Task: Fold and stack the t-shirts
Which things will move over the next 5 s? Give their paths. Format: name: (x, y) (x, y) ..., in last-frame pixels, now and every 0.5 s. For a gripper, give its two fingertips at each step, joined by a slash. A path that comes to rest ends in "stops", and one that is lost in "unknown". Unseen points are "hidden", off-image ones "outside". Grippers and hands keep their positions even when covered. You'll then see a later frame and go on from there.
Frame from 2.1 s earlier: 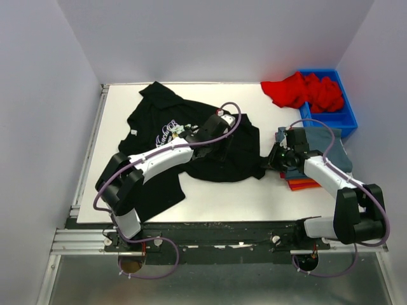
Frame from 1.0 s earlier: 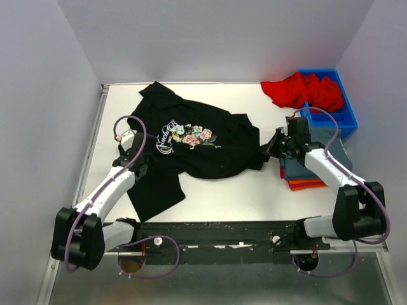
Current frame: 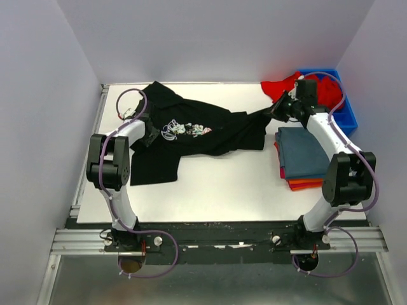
black t-shirt with floral print: (184, 132) (186, 130) (187, 128) (188, 128) (189, 127) (191, 125) (192, 112) (187, 98) (178, 106) (180, 131) (186, 140)
robot's left gripper: (151, 143)/(154, 139) (142, 140)/(148, 134) (134, 166)/(144, 156) (138, 170)/(147, 162) (143, 171)/(147, 168) (152, 163)/(152, 163) (123, 91)/(123, 91) (56, 56)/(56, 56) (65, 59)/(65, 59) (92, 105)/(92, 105) (105, 121)/(105, 121)
robot's right gripper: (265, 113)/(265, 113) (268, 135)/(268, 135) (265, 135)/(265, 135) (264, 133)/(264, 133) (263, 133)/(263, 133) (263, 134)/(263, 134) (270, 102)/(270, 102) (286, 91)/(286, 91) (282, 89)/(282, 89) (256, 140)/(256, 140) (246, 166)/(249, 167)

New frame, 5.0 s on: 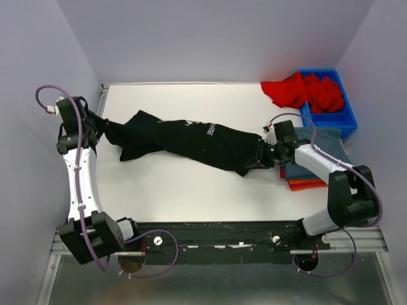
black t-shirt with floral print: (186, 140) (186, 140) (182, 138) (180, 138) (178, 138) (178, 138) (178, 138) (178, 138) (178, 136) (177, 123) (178, 111)
robot's left gripper: (105, 121)/(105, 121) (104, 119)/(104, 119) (101, 114)/(101, 114) (99, 113)/(99, 113) (104, 112)/(104, 112) (104, 109)/(104, 109) (104, 108)/(104, 108) (105, 108)/(105, 108) (105, 108)/(105, 108) (87, 67)/(87, 67) (38, 50)/(38, 50)
robot's right gripper: (246, 166)/(249, 167) (245, 165)/(249, 166) (247, 143)/(247, 143) (250, 135)/(250, 135) (247, 133)/(251, 136) (248, 139)/(252, 141) (245, 138)/(249, 140) (243, 138)/(245, 139) (246, 138)/(246, 138) (262, 85)/(262, 85) (300, 73)/(300, 73)

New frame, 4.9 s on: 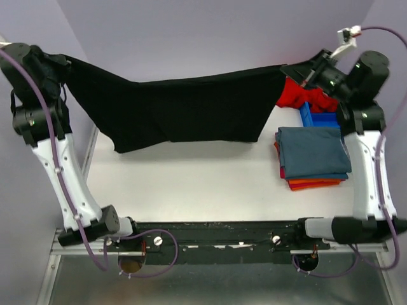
black t-shirt with floral print: (176, 107) (189, 130) (182, 118) (179, 86) (190, 113) (188, 130) (186, 136) (184, 134) (177, 120) (182, 134) (188, 146)
robot's left gripper: (60, 55)/(60, 55) outside (76, 37)/(76, 37) outside (114, 126)/(114, 126) (122, 165)/(122, 165) (111, 172)/(111, 172) (110, 151)/(110, 151) (79, 80)/(79, 80) (99, 153)/(99, 153) (119, 175)/(119, 175)
robot's right gripper: (283, 67)/(283, 67) (341, 67)/(341, 67) (272, 53)/(272, 53) (303, 17)/(303, 17) (268, 117)/(268, 117) (265, 147)/(265, 147) (273, 164)/(273, 164) (273, 139)/(273, 139) (278, 82)/(278, 82) (275, 151)/(275, 151) (277, 171)/(277, 171)

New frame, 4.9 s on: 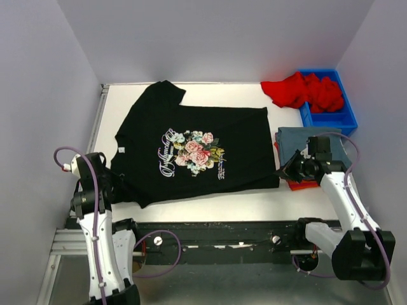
black t-shirt with floral print: (188, 147) (188, 142) (188, 138) stops
robot's left gripper: (119, 178)/(119, 178) (114, 149)/(114, 149) (116, 129)/(116, 129) (124, 121)/(124, 121) (131, 113)/(131, 113) (130, 110)/(130, 110) (129, 121)/(137, 113) (124, 160)/(131, 152) (121, 170)/(126, 162) (119, 174)/(123, 168) (108, 175)/(114, 166)
robot's right gripper: (276, 173)/(276, 173) (275, 151)/(275, 151) (273, 145)/(273, 145) (273, 143)/(273, 143) (272, 144)/(272, 144) (272, 142)/(272, 143) (272, 136)/(277, 142) (268, 170)/(268, 170) (272, 171)/(272, 171) stops

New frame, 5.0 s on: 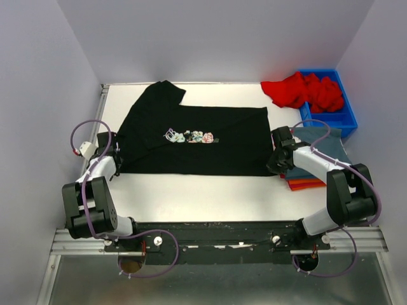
robot's left gripper: (108, 175)/(114, 166) (114, 174)/(119, 165) (112, 175)/(116, 166) (108, 166)/(113, 159) (114, 167)/(119, 162) (114, 162)/(114, 162) (108, 164)/(110, 161) (110, 170)/(114, 164) (120, 173)/(123, 166) (119, 165)/(119, 165) (119, 167)/(119, 167)
robot's right gripper: (272, 170)/(272, 170) (271, 167)/(271, 167) (270, 168)/(270, 168) (268, 169)/(268, 169) (267, 170)/(267, 170) (266, 171)/(266, 171) (265, 169)/(265, 169) (265, 169)/(265, 169) (266, 170)/(266, 170) (266, 170)/(266, 170) (264, 165)/(269, 168)

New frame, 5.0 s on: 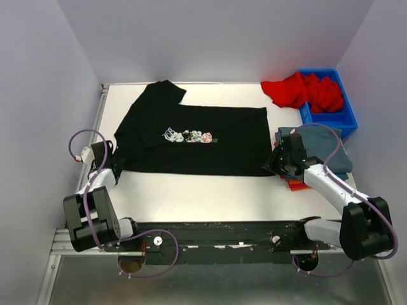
black t-shirt with floral print: (189, 135) (189, 135) (189, 135) (189, 135) (192, 121) (190, 140) (189, 146) stops
robot's left gripper: (119, 167)/(119, 167) (118, 166)/(118, 166) (118, 164)/(118, 164) (118, 163)/(118, 163) (117, 112)/(117, 112) (121, 179)/(121, 179) (120, 183)/(120, 183) (109, 192)/(116, 177) (109, 145)/(119, 129) (127, 97)/(138, 84) (132, 91)/(142, 82)
robot's right gripper: (264, 166)/(269, 168) (264, 171)/(271, 175) (268, 174)/(268, 174) (270, 170)/(270, 170) (277, 136)/(277, 136) (272, 177)/(272, 177) (270, 181)/(270, 181) (268, 182)/(274, 185) (270, 135)/(276, 137) (260, 109)/(266, 111) (256, 108)/(262, 109)

